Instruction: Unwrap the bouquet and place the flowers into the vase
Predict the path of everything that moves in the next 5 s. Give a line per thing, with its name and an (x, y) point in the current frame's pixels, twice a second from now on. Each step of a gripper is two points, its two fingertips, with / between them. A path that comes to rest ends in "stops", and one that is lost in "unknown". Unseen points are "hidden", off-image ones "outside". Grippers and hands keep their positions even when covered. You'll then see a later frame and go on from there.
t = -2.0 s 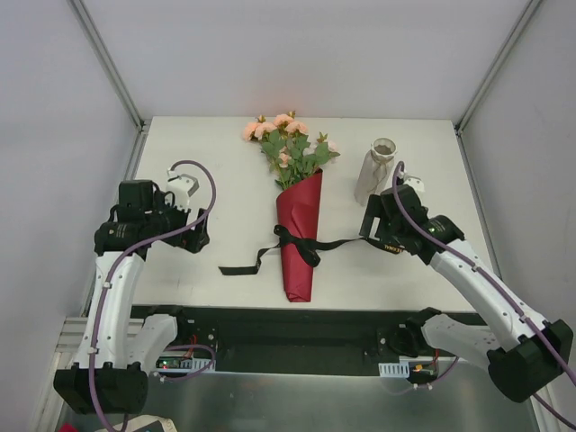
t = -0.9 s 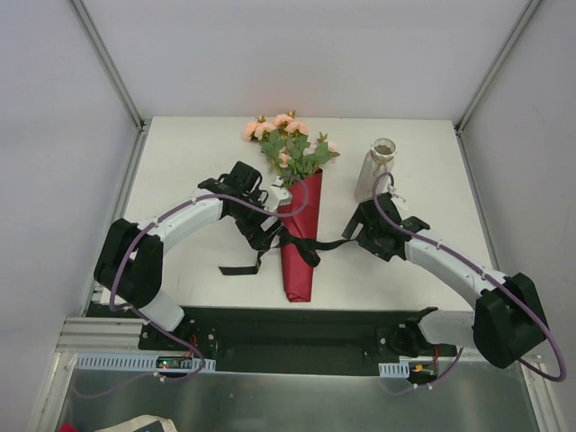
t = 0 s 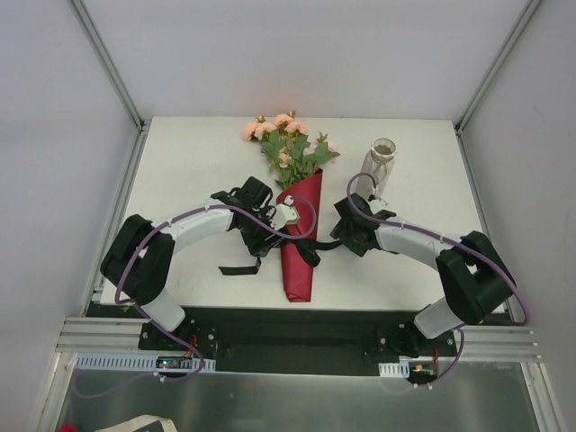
red and brown wrapping paper: (300, 230) (300, 230) (300, 230) (308, 232) (309, 232) (309, 232) (309, 232) (309, 232) (310, 230) stops
robot's left gripper: (260, 239)/(266, 254) (260, 243)/(262, 247) (245, 226)/(246, 228) (186, 212)/(188, 213) (151, 219)/(182, 234) (159, 228)/(190, 241) (165, 241)/(195, 253) stops
robot's right gripper: (336, 237)/(351, 247) (345, 238)/(350, 241) (370, 231)/(370, 231) (429, 231)/(429, 231) (411, 219)/(443, 236) (304, 279)/(327, 253) (283, 295)/(295, 265) (284, 288)/(295, 261) (284, 271)/(297, 246) (293, 252)/(319, 231) (283, 272)/(299, 248)

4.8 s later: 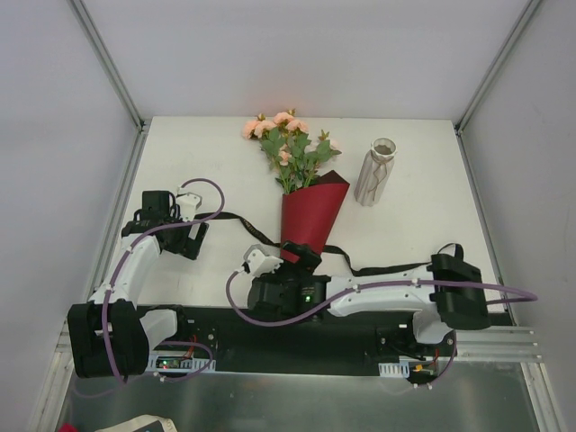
red and brown wrapping paper: (311, 227) (313, 227) (316, 227) (320, 229) (329, 234) (338, 239) (342, 241) (342, 241) (342, 241) (340, 241) (334, 241)
robot's left gripper: (167, 239)/(197, 251) (169, 240)/(199, 252) (169, 239)/(198, 252) (169, 240)/(198, 253) (168, 238)/(197, 252) (165, 231)/(195, 245) (163, 213)/(194, 229) (164, 215)/(195, 230) (164, 218)/(195, 233) (164, 221)/(195, 236) (156, 213)/(190, 226)
robot's right gripper: (285, 268)/(305, 244) (285, 261)/(299, 239) (286, 258)/(298, 236) (297, 252)/(310, 230) (295, 237)/(309, 218) (316, 219)/(349, 213) (402, 199)/(443, 210) (358, 223)/(377, 228) (349, 229)/(364, 234) (353, 237)/(355, 237) (289, 199)/(289, 199)

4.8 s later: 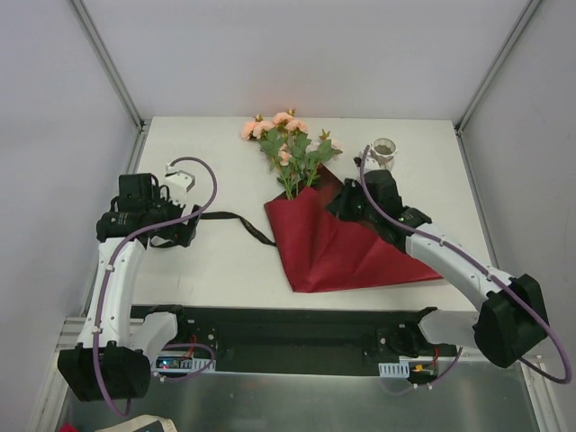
red and brown wrapping paper: (338, 240) (326, 243) (316, 245) (316, 245) (316, 245) (316, 245) (316, 241) (317, 242) (317, 249) (317, 268) (316, 290)
robot's left gripper: (162, 218)/(194, 233) (133, 216)/(173, 225) (132, 216)/(172, 227) (220, 224)/(239, 242) (257, 216)/(270, 229) (271, 220)/(276, 226) (274, 220)/(275, 221) (280, 227)/(281, 229) (266, 280)/(266, 282) (247, 275)/(242, 304) (221, 230)/(237, 254)
robot's right gripper: (326, 207)/(326, 207) (218, 222)/(227, 218) (231, 199)/(258, 190) (319, 189)/(343, 184) (343, 197)/(368, 194) (348, 199)/(371, 197) (350, 197)/(371, 197) (355, 192)/(376, 192) (345, 185)/(361, 184) (312, 277)/(325, 269) (321, 225)/(341, 220)

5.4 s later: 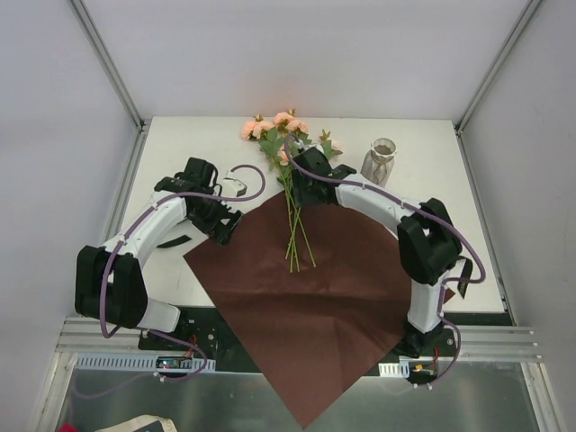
pale pink rose stem: (309, 176) (309, 176) (310, 176) (316, 154) (331, 97) (378, 49) (399, 58) (392, 92) (383, 116) stops
long peach rose stem: (279, 176) (279, 176) (279, 177) (276, 178) (269, 178) stops
robot's left gripper: (207, 224)/(227, 242) (203, 229)/(224, 247) (199, 227)/(220, 246) (198, 224)/(220, 244) (193, 220)/(217, 241) (192, 221)/(216, 242) (191, 221)/(215, 242) (191, 221)/(215, 242) (190, 221)/(214, 241) (189, 223)/(213, 243) (188, 225)/(212, 245)
robot's right gripper: (301, 201)/(318, 197) (298, 192)/(315, 191) (305, 195)/(310, 194) (308, 192)/(308, 192) (316, 140)/(317, 140) (378, 68)/(378, 68) (402, 65)/(402, 65) (386, 106)/(405, 107) (359, 125)/(381, 123) (282, 174)/(292, 167) (282, 201)/(290, 195)

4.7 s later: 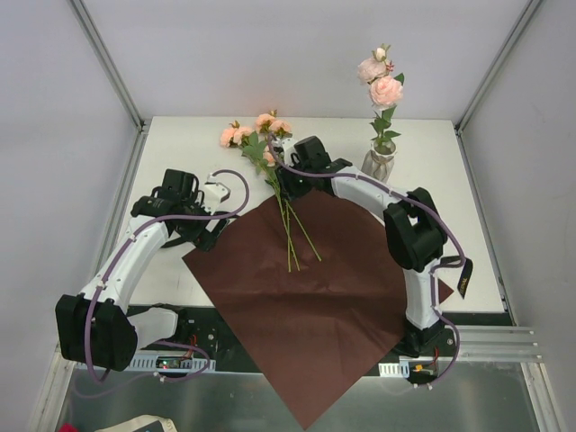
long peach rose stem: (281, 177) (281, 177) (268, 182) (278, 189) (283, 199) (284, 200) (284, 200) (284, 200) (284, 199) (299, 180) (348, 127)
long peach rose stem: (267, 178) (267, 178) (254, 185) (266, 192) (270, 205) stops
short peach rose stem: (280, 197) (280, 197) (280, 201) (287, 210) (290, 220) (290, 220) (290, 220) (290, 220) (288, 220) stops
robot's right gripper: (282, 196)/(291, 189) (283, 204)/(290, 200) (285, 204)/(286, 204) (293, 200)/(294, 200) (297, 212)/(302, 208) (268, 214)/(275, 208) (285, 197)/(293, 192) (288, 203)/(295, 197) (291, 207)/(294, 205) (297, 193)/(297, 193) (318, 106)/(318, 106)

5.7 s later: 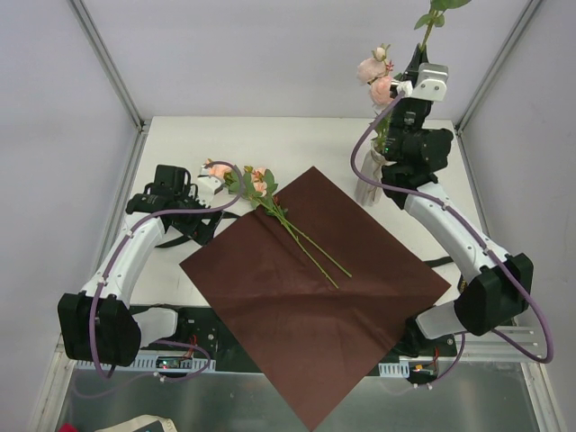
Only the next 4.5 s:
long peach rose stem: (419, 50) (416, 65) (414, 82) (420, 88) stops
robot's left gripper: (186, 219)/(211, 237) (186, 219)/(211, 237) (185, 219)/(211, 237) (179, 216)/(207, 233) (177, 216)/(205, 232) (175, 217)/(204, 232) stops
robot's right gripper: (423, 43)/(423, 44) (415, 71)/(415, 71) (405, 89)/(443, 97) (300, 142)/(324, 124) (280, 216)/(289, 203) (263, 214)/(269, 205) (257, 211)/(264, 200) (259, 210)/(268, 199) (264, 211)/(268, 206) (265, 207)/(265, 207)

